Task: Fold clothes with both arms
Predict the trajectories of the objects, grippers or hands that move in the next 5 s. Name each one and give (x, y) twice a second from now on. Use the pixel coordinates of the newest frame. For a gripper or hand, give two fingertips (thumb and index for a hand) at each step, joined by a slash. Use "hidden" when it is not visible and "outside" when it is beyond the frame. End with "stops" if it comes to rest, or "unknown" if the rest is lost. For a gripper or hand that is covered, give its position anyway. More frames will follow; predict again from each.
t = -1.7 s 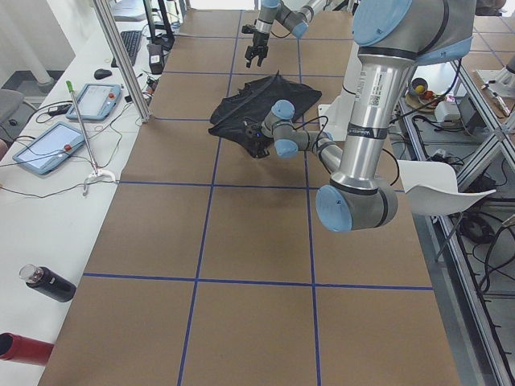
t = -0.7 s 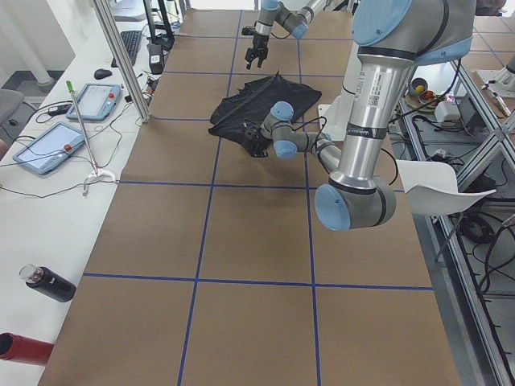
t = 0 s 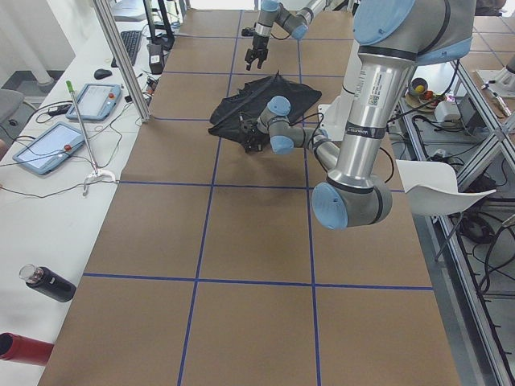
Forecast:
black shirt: (262, 109) (248, 114) (234, 118) stops
red bottle: (25, 349) hidden hidden hidden hidden hidden hidden hidden hidden (15, 20) (33, 15)
hand on the left: outside outside outside outside outside outside outside outside outside (16, 7)/(23, 18) (34, 4)/(40, 12)
hand on the right: outside outside outside outside outside outside outside outside outside (14, 13)/(23, 20) (32, 11)/(39, 16)
robot's left gripper: (247, 147)/(247, 147) (209, 141)/(209, 140) (174, 133)/(174, 132) (168, 129)/(168, 129) (180, 139)/(180, 124) (190, 154)/(190, 136) (191, 157)/(191, 140) stops
robot's right gripper: (249, 71)/(259, 69) (246, 69)/(256, 68) (244, 69)/(254, 68) (246, 75)/(255, 74) (258, 90)/(264, 87) (275, 103)/(273, 96) (279, 102)/(276, 98) (281, 104)/(279, 99) (280, 102)/(280, 102) (276, 97)/(276, 97) (283, 95)/(283, 95)

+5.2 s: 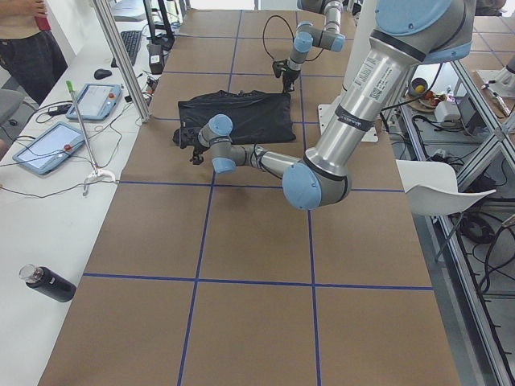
black shirt: (235, 118) (235, 118) (235, 118) (235, 118) (235, 118) (235, 118) (235, 118) (235, 118) (235, 117) (240, 116) (245, 114)
red bottle: (39, 14) (42, 16) (45, 17) (47, 18) (48, 22) (50, 25) (50, 26) (49, 26) (48, 26) (46, 23) (43, 20)
hand on the right: (39, 10)/(46, 14) (42, 11)/(50, 16) (45, 12)/(53, 18) (47, 14)/(55, 20) (53, 22)/(61, 27) (59, 31)/(67, 35) (60, 33)/(68, 37) (59, 32)/(67, 36) (58, 31)/(66, 35) (55, 29)/(64, 33) (53, 26)/(61, 30)
robot's left gripper: (192, 160)/(192, 143) (192, 160)/(192, 143) (192, 160)/(192, 143) (192, 159)/(192, 142) (192, 159)/(192, 141) (192, 159)/(192, 141) (192, 159)/(192, 141) (192, 159)/(192, 141) (193, 156)/(192, 138) (220, 145)/(216, 126) (264, 140)/(256, 122)
robot's right gripper: (284, 94)/(284, 94) (284, 97)/(283, 92) (278, 99)/(282, 93) (273, 98)/(278, 94) (272, 99)/(277, 94) (273, 100)/(278, 95) (273, 102)/(278, 97) (275, 101)/(276, 100) (276, 99)/(276, 99) (282, 95)/(282, 94) (290, 92)/(290, 91)

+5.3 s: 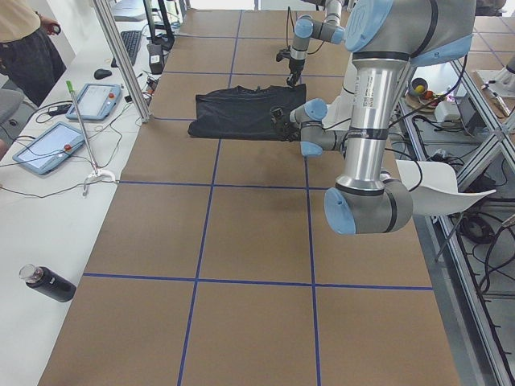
black shirt: (249, 113) (249, 113) (249, 113) (249, 112) (248, 112) (243, 111) (237, 111) (231, 111) (226, 111) (223, 110) (220, 109)
red bottle: (42, 18) (40, 10) (41, 7) (44, 9) (47, 11) (50, 13) (53, 14) (71, 12) hidden hidden hidden
hand on the left: outside (39, 0)/(46, 2) (41, 0)/(48, 3) (44, 1)/(51, 5) (47, 1)/(54, 6) (50, 2)/(57, 7) (52, 2)/(59, 9) (59, 18)/(63, 27) (60, 41)/(62, 51) (55, 51)/(54, 62) (51, 58)/(48, 69)
robot's left gripper: (282, 137)/(272, 120) (303, 133)/(292, 119) (309, 140)/(298, 127) (305, 136)/(301, 132) (304, 118)/(303, 118) (297, 113)/(297, 113) (272, 111)/(272, 111) (246, 110)/(245, 109) (225, 113)/(225, 113) (211, 116)/(211, 116) (188, 127)/(185, 123)
robot's right gripper: (291, 92)/(292, 91) (292, 93)/(293, 92) (293, 93)/(294, 93) (293, 93)/(294, 93) (293, 91)/(294, 91) (286, 85)/(287, 85) (268, 79)/(269, 79) (247, 81)/(248, 81) (231, 80)/(232, 80) (219, 85)/(220, 85) (199, 86)/(205, 85)

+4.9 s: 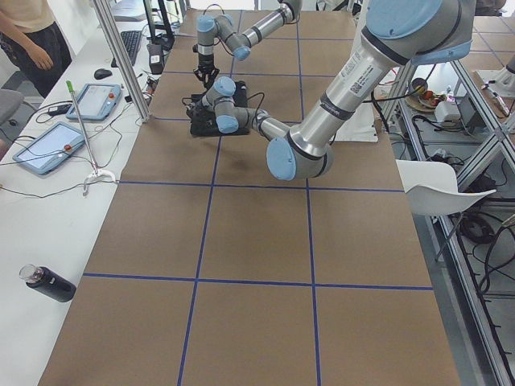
green-handled reacher tool: (85, 138) (85, 138) (85, 138) (85, 138) (85, 138) (85, 138) (85, 138) (85, 138) (85, 138) (89, 126) (97, 96)
hand on the left: (51, 58)/(48, 69) (50, 57)/(48, 68) (50, 57)/(48, 67) (51, 58)/(49, 68) (51, 59)/(49, 69) (51, 59)/(49, 69) (51, 59)/(49, 69) (59, 65)/(56, 78) (66, 72)/(63, 86) (67, 70)/(64, 84) (57, 53)/(57, 66)
robot's left gripper: (194, 124)/(193, 122) (184, 132)/(173, 119) (190, 129)/(179, 112) (186, 136)/(175, 118) (186, 140)/(175, 121) (186, 142)/(175, 123) (186, 143)/(175, 124) (187, 153)/(181, 132) (178, 192)/(184, 170) (173, 244)/(188, 221) (199, 258)/(210, 231)
robot's right gripper: (207, 86)/(209, 86) (188, 78)/(203, 77) (205, 85)/(220, 83) (220, 100)/(231, 98) (219, 110)/(220, 110) (193, 104)/(193, 104) (182, 80)/(182, 80) (195, 48)/(195, 48) (215, 20)/(215, 20) (236, 10)/(236, 5) (251, 9)/(249, 1)

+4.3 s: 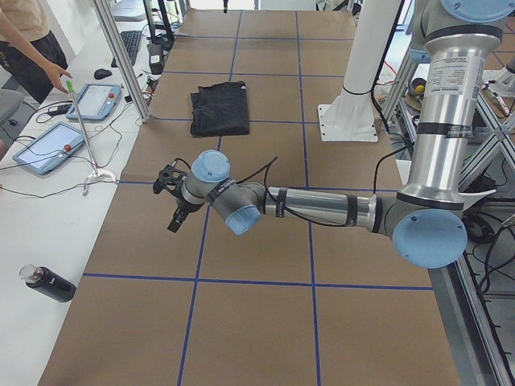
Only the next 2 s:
green-handled reacher tool: (85, 138) (93, 108) (102, 78) (111, 53) (130, 68)
hand on the left: (71, 76)/(67, 92) (61, 60)/(60, 73) (51, 43)/(53, 55) (44, 31)/(48, 42) (61, 47)/(61, 58)
robot's left gripper: (173, 225)/(186, 203) (184, 256)/(197, 231) (209, 256)/(220, 230) (209, 245)/(221, 219) (205, 239)/(219, 215)
robot's right gripper: (226, 13)/(227, 10) (249, 8)/(248, 1) stops

